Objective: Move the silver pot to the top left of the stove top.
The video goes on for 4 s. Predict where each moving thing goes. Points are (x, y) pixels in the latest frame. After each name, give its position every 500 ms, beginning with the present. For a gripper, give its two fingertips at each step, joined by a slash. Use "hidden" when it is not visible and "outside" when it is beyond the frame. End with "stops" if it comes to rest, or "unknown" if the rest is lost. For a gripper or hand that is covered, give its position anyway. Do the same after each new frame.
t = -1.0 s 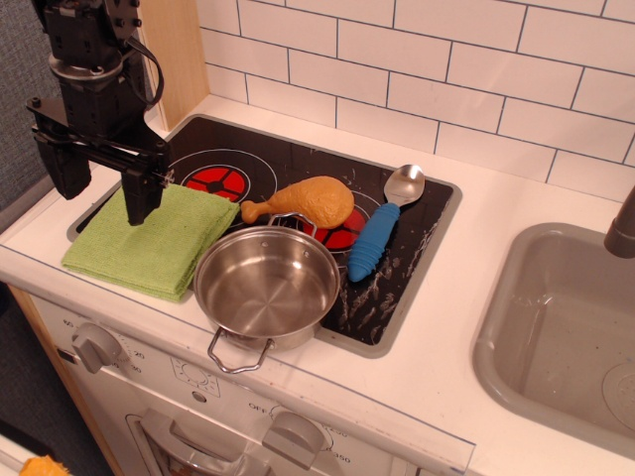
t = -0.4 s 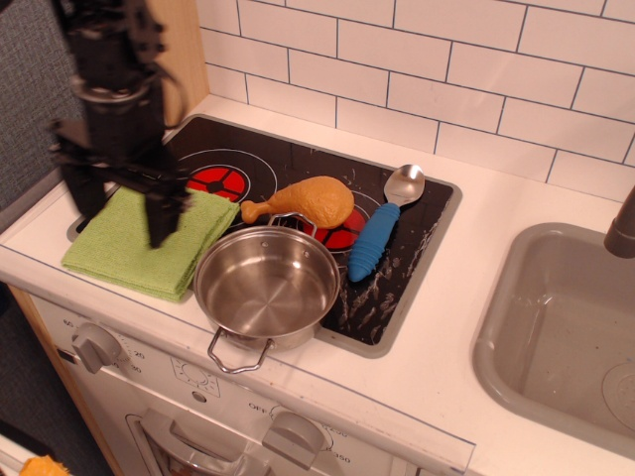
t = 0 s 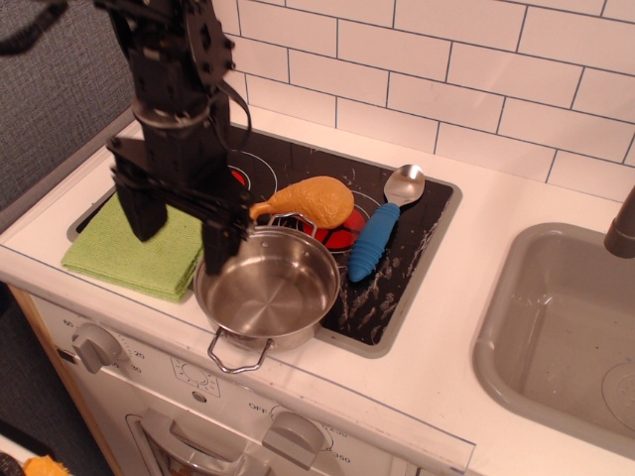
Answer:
silver pot: (267, 288) (265, 287) (263, 287) (265, 279) (205, 151) (189, 141) (216, 144) stops
black robot gripper: (146, 238)/(215, 272) (168, 280)/(223, 308) (183, 304)/(219, 323) (191, 280)/(209, 289) (136, 162)/(150, 167) (128, 149)/(144, 147) (156, 152)/(172, 151) (160, 151)/(177, 148) (148, 153)/(192, 159)

